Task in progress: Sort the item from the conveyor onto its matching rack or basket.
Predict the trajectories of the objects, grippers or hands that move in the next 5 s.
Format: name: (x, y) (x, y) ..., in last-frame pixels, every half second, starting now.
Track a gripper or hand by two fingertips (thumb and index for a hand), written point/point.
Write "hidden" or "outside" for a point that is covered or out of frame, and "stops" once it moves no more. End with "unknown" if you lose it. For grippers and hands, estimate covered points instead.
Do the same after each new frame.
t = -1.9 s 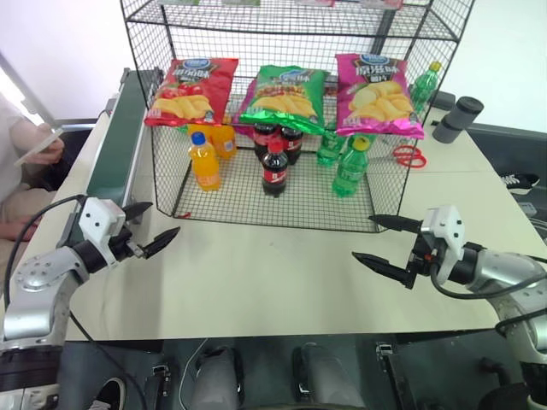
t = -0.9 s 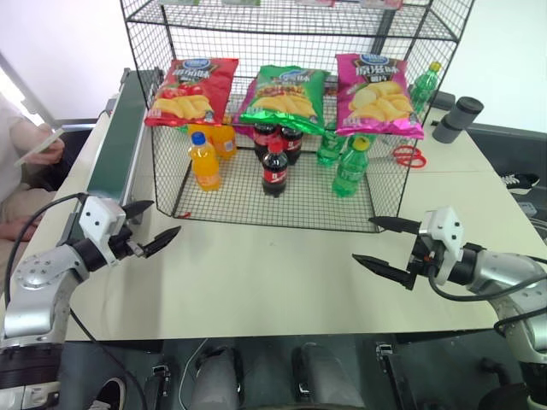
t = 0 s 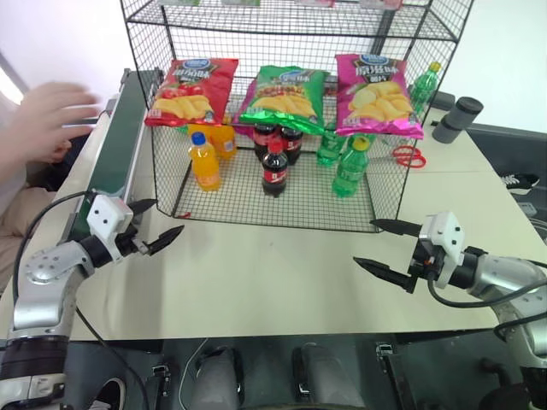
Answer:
green chip bag: (285, 99) (285, 99) (279, 114) (111, 92) (58, 87) (128, 7) (129, 41) (129, 75) (127, 106) (121, 119) (118, 131)
left gripper: (158, 201)/(185, 225) (164, 193)/(190, 219) (171, 194)/(196, 220) (174, 196)/(197, 221) (179, 203)/(202, 230) (179, 200)/(201, 226) (174, 200)/(197, 226) (169, 199)/(194, 225) (163, 203)/(190, 229) (128, 218)/(161, 245) (75, 234)/(108, 266)
right gripper: (353, 257)/(369, 222) (354, 255)/(372, 218) (356, 257)/(374, 221) (356, 258)/(375, 222) (351, 255)/(369, 217) (345, 252)/(362, 215) (340, 250)/(355, 212) (334, 247)/(349, 210) (328, 246)/(342, 208) (299, 245)/(308, 208) (281, 248)/(287, 209)
hand on the left: (92, 130)/(101, 111) (256, 79)/(278, 57) (260, 89)/(270, 80) (68, 75)/(94, 73) (60, 44)/(78, 33) (105, 6)/(117, 0) outside outside outside outside outside
hand on the right: (53, 133)/(69, 145) (57, 136)/(75, 153) outside (54, 130)/(74, 148) (48, 134)/(66, 152) (47, 132)/(67, 150) (49, 131)/(68, 149) (51, 130)/(70, 148) (48, 129)/(65, 147) (43, 130)/(57, 147) (44, 129)/(58, 146)

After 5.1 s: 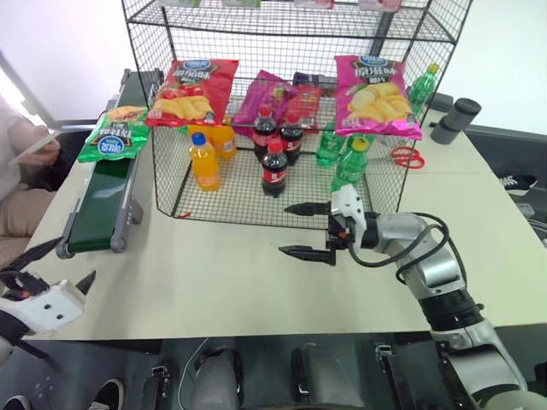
green chip bag: (117, 133) (113, 147) (109, 162) (102, 182) (95, 201) (84, 213) (78, 192) (112, 207) (212, 227) (245, 216) (259, 203)
left gripper: (63, 237)/(96, 271) (39, 226)/(67, 259) (54, 221)/(79, 253) (62, 217)/(85, 250) (64, 214)/(85, 244) (65, 208)/(75, 225) (66, 194)/(71, 205) (100, 194)/(100, 201) (195, 196)/(192, 202) (224, 181)/(221, 186) (229, 164)/(225, 169)
right gripper: (278, 249)/(284, 209) (274, 252)/(278, 212) (273, 237)/(281, 197) (273, 237)/(282, 196) (274, 236)/(283, 196) (276, 236)/(286, 196) (281, 235)/(291, 196) (293, 238)/(301, 201) (306, 256)/(308, 222) (298, 241)/(303, 216) (292, 245)/(299, 222)

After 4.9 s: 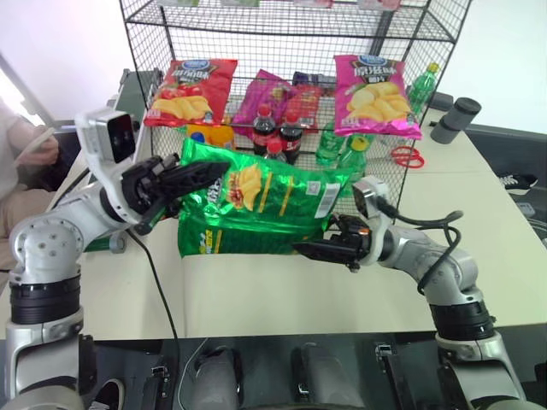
green chip bag: (258, 203) (261, 200) (265, 197) (275, 193) (279, 135) (301, 100) (296, 92) (294, 88) (266, 91) (266, 99) (266, 102)
left gripper: (231, 164)/(227, 170) (222, 164)/(216, 163) (212, 165)/(206, 156) (196, 179)/(194, 166) (173, 174)/(201, 196) (175, 172)/(208, 194) (171, 171)/(207, 190) (175, 168)/(211, 188) (182, 166)/(217, 186) (185, 166)/(220, 186) (188, 164)/(225, 184)
right gripper: (291, 246)/(299, 221) (292, 243)/(298, 225) (293, 239)/(297, 229) (310, 220)/(313, 215) (333, 141)/(336, 136) (345, 91)/(350, 85) (338, 91)/(342, 85) (333, 91)/(338, 86) (304, 91)/(337, 78) (302, 112)/(338, 91) (301, 129)/(340, 99)
hand on the right: (45, 128)/(57, 144) (45, 128)/(57, 144) (44, 128)/(57, 144) (45, 127)/(58, 144) (47, 126)/(60, 143) (42, 129)/(55, 145) (41, 129)/(54, 145) (36, 132)/(49, 148) stops

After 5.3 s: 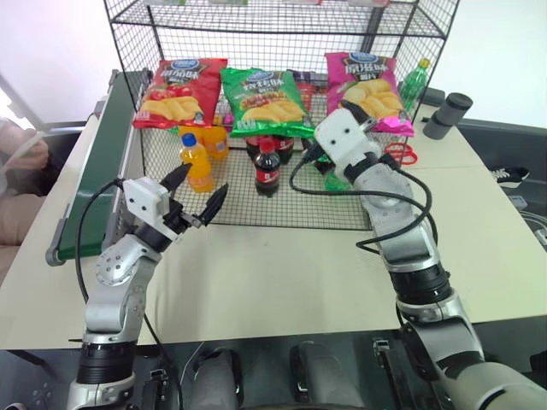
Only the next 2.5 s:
green chip bag: (267, 103) (265, 103) (268, 92) (266, 91) (263, 92) (261, 94)
left gripper: (191, 163)/(228, 183) (193, 164)/(229, 184) (195, 165)/(230, 184) (190, 169)/(225, 190) (184, 175)/(218, 197) (178, 181)/(211, 203)
right gripper: (301, 137)/(342, 101) (281, 151)/(302, 111) (274, 133)/(290, 109) (284, 136)/(304, 117) (297, 146)/(323, 127) (311, 156)/(341, 138)

